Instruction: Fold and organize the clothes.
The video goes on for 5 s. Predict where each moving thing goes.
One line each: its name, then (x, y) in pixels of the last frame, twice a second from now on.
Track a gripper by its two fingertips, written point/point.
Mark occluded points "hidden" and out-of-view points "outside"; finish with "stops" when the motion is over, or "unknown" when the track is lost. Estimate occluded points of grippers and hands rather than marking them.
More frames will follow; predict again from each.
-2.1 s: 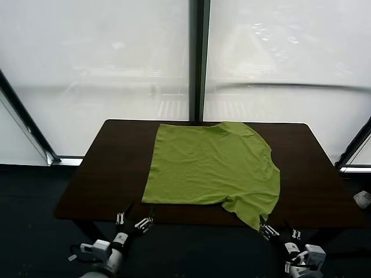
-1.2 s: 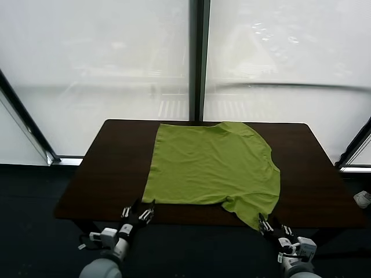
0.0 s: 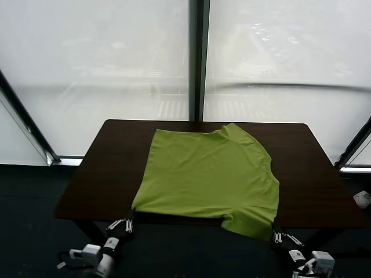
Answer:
green T-shirt: (210, 177) (209, 171) (211, 162) (211, 159) (210, 159) (210, 159) (210, 159) (210, 159) (210, 159) (210, 162) (209, 169)
robot's left gripper: (136, 207)/(138, 207) (141, 185)/(143, 185) (147, 165)/(149, 165) (147, 159)/(149, 159) (148, 155)/(150, 156) (134, 156)/(154, 159) (139, 175)/(159, 178) (143, 177)/(156, 178) (148, 175)/(150, 176) (142, 176)/(144, 176) (138, 191)/(140, 191)
robot's right gripper: (269, 220)/(267, 219) (269, 184)/(267, 184) (269, 162)/(267, 162) (265, 164)/(263, 164) (264, 160)/(260, 160) (276, 165)/(255, 164) (277, 180)/(255, 182) (278, 185)/(257, 187) (268, 186)/(266, 186) (272, 186)/(270, 186) (273, 197)/(271, 198)

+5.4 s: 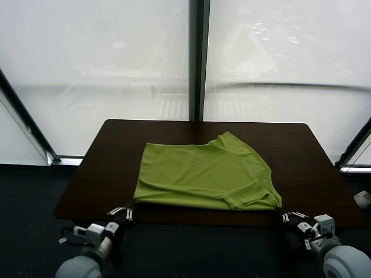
green T-shirt: (209, 175) (209, 176) (209, 176) (209, 176) (209, 176) (209, 176) (209, 176) (208, 175) (208, 175) (207, 177) (208, 184)
robot's left gripper: (136, 199)/(138, 199) (115, 190)/(138, 194) (128, 150)/(148, 150) (136, 141)/(154, 140) (138, 137)/(155, 136) (139, 139)/(155, 138) (148, 140)/(151, 140) (147, 136)/(149, 136) (143, 134)/(145, 134) (137, 140)/(140, 140) (138, 155)/(141, 155)
robot's right gripper: (277, 204)/(269, 206) (288, 191)/(265, 196) (288, 145)/(266, 146) (262, 133)/(243, 134) (255, 136)/(238, 136) (254, 138)/(240, 137) (246, 139)/(245, 139) (247, 133)/(245, 133) (252, 128)/(250, 127) (261, 136)/(259, 136) (267, 151)/(266, 151)

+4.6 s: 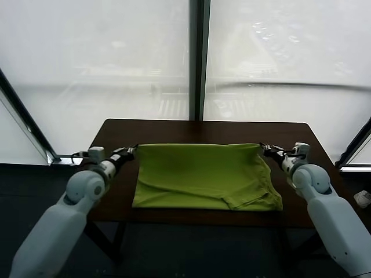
green T-shirt: (207, 178) (208, 184) (208, 185) (208, 185) (208, 185) (208, 185) (208, 186) stops
robot's left gripper: (136, 143)/(139, 143) (139, 158)/(142, 158) (144, 163)/(146, 163) (146, 164)/(148, 165) (146, 165)/(148, 165) (145, 162)/(148, 162) (141, 159)/(144, 159) (141, 172)/(143, 172) (141, 184)/(143, 184) (122, 188)/(143, 188) (130, 166)/(149, 165)
robot's right gripper: (262, 138)/(261, 138) (267, 152)/(265, 153) (258, 155)/(240, 159) (250, 159)/(235, 165) (241, 164)/(233, 166) (243, 159)/(242, 160) (256, 153)/(254, 153) (264, 161)/(262, 162) (265, 175)/(263, 176) (274, 168)/(254, 175) (277, 158)/(257, 161)

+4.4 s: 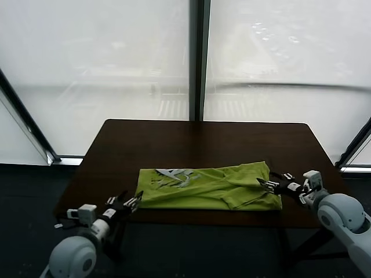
robot's left gripper: (127, 190)/(145, 191) (129, 168)/(148, 167) (134, 168)/(152, 167) (142, 168)/(147, 168) (139, 161)/(142, 161) (136, 168)/(150, 167) (143, 168)/(150, 168) (141, 161)/(143, 160) (124, 164)/(143, 162) (130, 185)/(148, 182) (138, 185)/(154, 182)
robot's right gripper: (272, 172)/(253, 179) (279, 158)/(258, 162) (271, 159)/(252, 161) (262, 161)/(259, 161) (264, 161)/(263, 161) (264, 161)/(262, 161) (264, 160)/(263, 161) (263, 157)/(261, 158) (287, 150)/(265, 154) (304, 159)/(279, 163) (301, 159)/(276, 164)

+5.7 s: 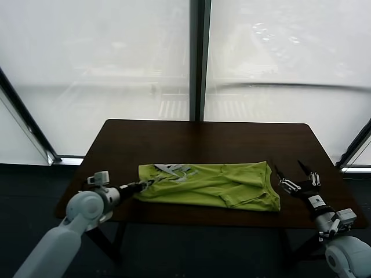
green T-shirt: (208, 185) (183, 184) (165, 182) (172, 182) (180, 182) (184, 182) stops
robot's left gripper: (148, 184)/(158, 182) (140, 180)/(142, 180) (102, 165)/(104, 165) (138, 164)/(140, 164) (176, 169)/(178, 169) (193, 173)/(195, 173) (199, 179)/(201, 178) (207, 183)/(226, 180) (193, 163)/(212, 162) (152, 158)/(171, 158) (125, 158)/(145, 158)
robot's right gripper: (297, 158)/(273, 162) (292, 154)/(268, 159) (285, 149)/(262, 154) (290, 156)/(265, 160) (298, 171)/(273, 172) (299, 173)/(273, 174) (298, 173)/(272, 175) (295, 174)/(270, 176) (278, 170)/(254, 173) (250, 168)/(229, 172) (231, 169)/(210, 176)

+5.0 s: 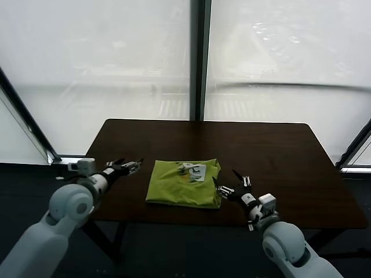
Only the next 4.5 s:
green T-shirt: (185, 184) (185, 184) (186, 184) (200, 183) (221, 181) (243, 178) (256, 176) stops
robot's left gripper: (125, 158)/(145, 158) (116, 160)/(137, 158) (113, 161)/(133, 160) (114, 163)/(134, 162) (118, 165)/(138, 163) (120, 166)/(140, 164) (121, 169)/(141, 167) (123, 173)/(143, 171) (120, 175)/(140, 173) (118, 176)/(138, 174)
robot's right gripper: (231, 169)/(210, 176) (221, 184)/(202, 186) (217, 188)/(203, 187) (220, 187)/(218, 187) (267, 176)/(265, 176) (298, 171)/(286, 173) (291, 150)/(265, 156) (251, 161)/(229, 167) (236, 166)/(216, 173) (231, 170)/(214, 176)

